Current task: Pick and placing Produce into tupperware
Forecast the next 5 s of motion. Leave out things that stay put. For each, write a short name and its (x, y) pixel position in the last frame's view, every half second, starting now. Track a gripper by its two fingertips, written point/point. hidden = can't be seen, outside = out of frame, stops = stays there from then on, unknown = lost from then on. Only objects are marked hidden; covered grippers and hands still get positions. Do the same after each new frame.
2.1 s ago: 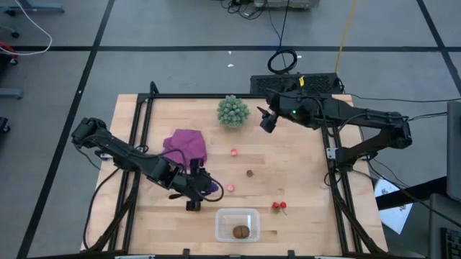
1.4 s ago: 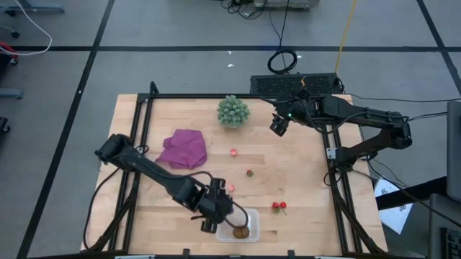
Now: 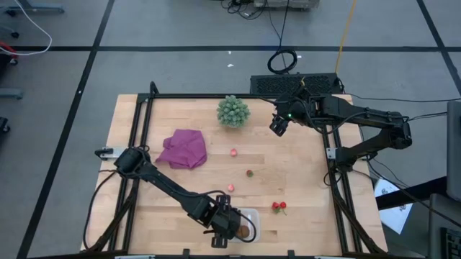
robot's left gripper: (231, 219)/(231, 231) (232, 221)/(231, 234) (232, 221)/(232, 234) (232, 221)/(232, 234) (232, 220)/(232, 235) (231, 213)/(230, 229) (202, 197)/(205, 211) (194, 204)/(196, 218) (192, 202)/(191, 215) (196, 200)/(194, 214) (196, 202)/(195, 215)

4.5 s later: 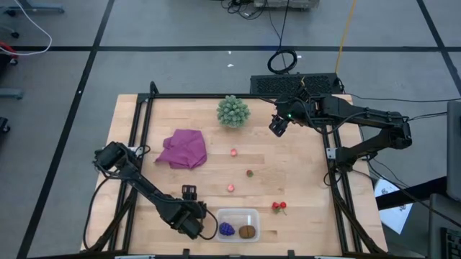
robot's left gripper: (196, 200)/(194, 214) (196, 202)/(195, 215) (195, 205)/(195, 211) (196, 205)/(195, 212) (198, 205)/(198, 212) (209, 204)/(209, 212) (227, 213)/(226, 220) (236, 216)/(235, 224) (237, 216)/(237, 224) (236, 220)/(236, 227) (235, 220)/(235, 227)
robot's right gripper: (273, 114)/(284, 103) (273, 114)/(284, 103) (273, 114)/(284, 103) (273, 114)/(283, 103) (274, 112)/(284, 102) (276, 107)/(287, 96) (280, 102)/(291, 92) (289, 96)/(300, 86) stops

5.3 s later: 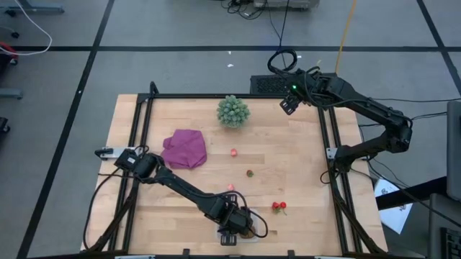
robot's left gripper: (235, 219)/(235, 228) (235, 217)/(235, 229) (230, 204)/(230, 214) (226, 177)/(225, 186) (226, 164)/(225, 173) (217, 154)/(217, 163) (225, 144)/(225, 152) (228, 147)/(229, 155) (232, 149)/(233, 157) stops

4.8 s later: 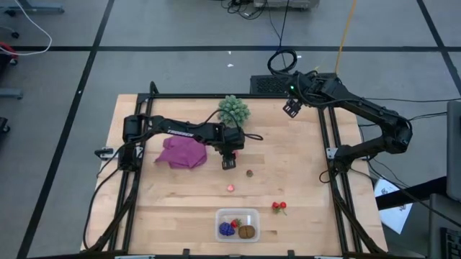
robot's left gripper: (233, 149)/(234, 157) (235, 150)/(236, 158) (234, 151)/(235, 158) (230, 150)/(231, 158) (230, 150)/(232, 158) (232, 153)/(232, 158) (232, 155)/(233, 160) (230, 162)/(230, 168) (229, 184)/(229, 190) (233, 210)/(234, 216) (232, 227)/(233, 234)

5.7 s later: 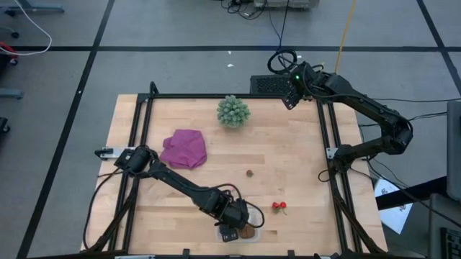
robot's left gripper: (233, 217)/(234, 223) (232, 217)/(233, 223) (231, 217)/(233, 223) (231, 219)/(232, 225) (232, 218)/(233, 224) (231, 219)/(232, 225) (236, 219)/(237, 225) (236, 219)/(237, 225) (234, 216)/(236, 226) (235, 219)/(238, 231) (229, 189)/(231, 198)

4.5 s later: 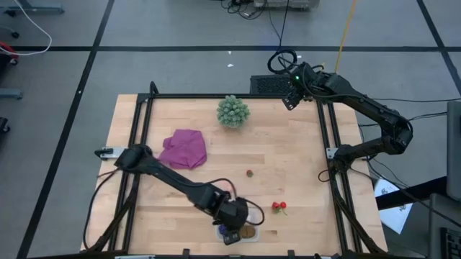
robot's left gripper: (235, 219)/(238, 231) (229, 189)/(231, 198) (225, 182)/(227, 190) (229, 183)/(231, 191) (231, 184)/(232, 192) stops

